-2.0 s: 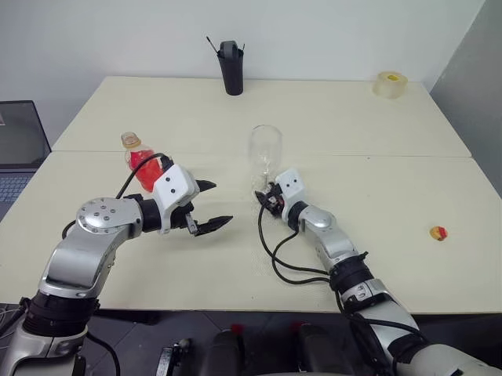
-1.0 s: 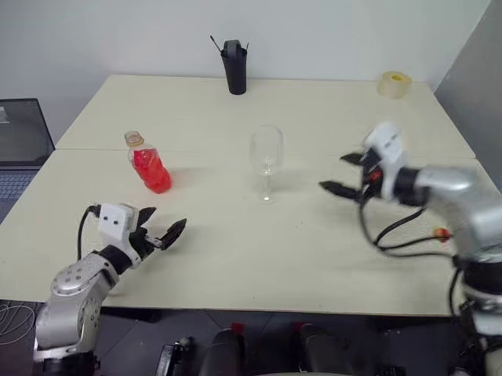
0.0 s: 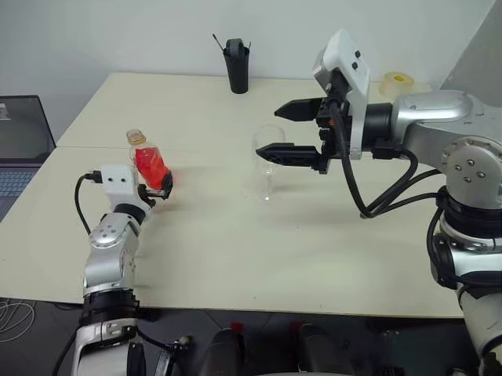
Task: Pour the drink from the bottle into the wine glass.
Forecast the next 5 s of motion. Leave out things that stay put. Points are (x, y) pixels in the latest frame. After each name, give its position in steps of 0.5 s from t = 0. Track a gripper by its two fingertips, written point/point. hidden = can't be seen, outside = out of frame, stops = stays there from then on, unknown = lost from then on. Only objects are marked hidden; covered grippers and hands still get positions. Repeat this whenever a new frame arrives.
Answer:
plastic bottle with red drink: (148, 164) (148, 164) (153, 155) (200, 104) (213, 107) (226, 110) (235, 112) (235, 113) (235, 114) (235, 114) (236, 110)
left gripper: (133, 173)/(170, 171) (141, 160)/(177, 158) (141, 153)/(165, 152) (191, 100)/(217, 107) (206, 101)/(226, 112) (220, 101)/(236, 118) (230, 101)/(242, 121) (233, 102)/(241, 122) (236, 102)/(240, 124) (239, 102)/(239, 124) (239, 97)/(238, 120)
right gripper: (256, 151)/(274, 114) (260, 161)/(278, 124) (275, 172)/(293, 136) (319, 185)/(345, 154) (320, 186)/(348, 156) (321, 187)/(351, 158) (322, 186)/(353, 158) (318, 185)/(350, 155) (314, 185)/(346, 152) stops

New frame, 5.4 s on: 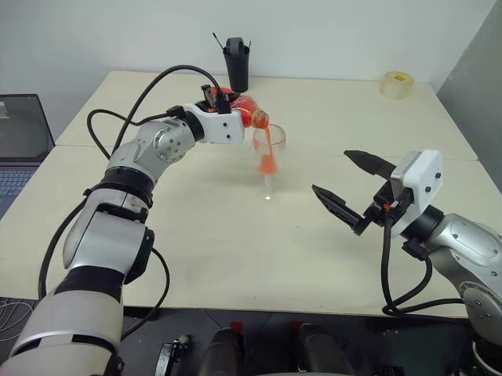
plastic bottle with red drink: (237, 107) (236, 103) (234, 100) (233, 98) (232, 97) (230, 96) (201, 106) (164, 135) (139, 163) stops
left gripper: (239, 94)/(238, 117) (239, 90)/(236, 113) (236, 86)/(234, 110) (235, 83)/(233, 108) (234, 82)/(232, 107) (231, 79)/(230, 105) (194, 98)/(209, 110) (153, 134)/(177, 134) (128, 163)/(153, 160) (126, 167)/(161, 166) (119, 170)/(155, 168)
right gripper: (311, 185)/(344, 152) (312, 186)/(344, 153) (311, 187)/(343, 154) (310, 188)/(342, 155) (309, 188)/(340, 155) (307, 188)/(337, 155) (296, 180)/(323, 145) (270, 195)/(292, 156) (246, 221)/(262, 181) stops

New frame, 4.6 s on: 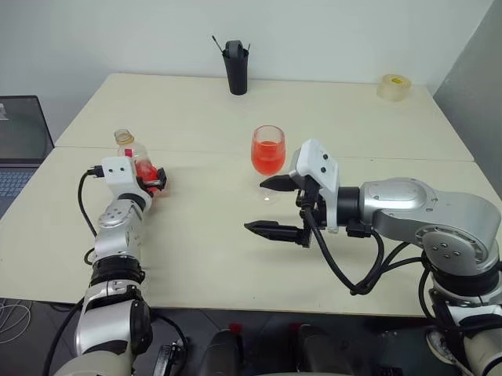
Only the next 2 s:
left gripper: (125, 168)/(162, 167) (117, 170)/(154, 168) (110, 147)/(148, 151) (103, 124)/(142, 133) (114, 99)/(148, 121)
right gripper: (244, 225)/(259, 185) (247, 223)/(262, 183) (252, 223)/(265, 182) (256, 222)/(268, 182) (278, 207)/(291, 168)

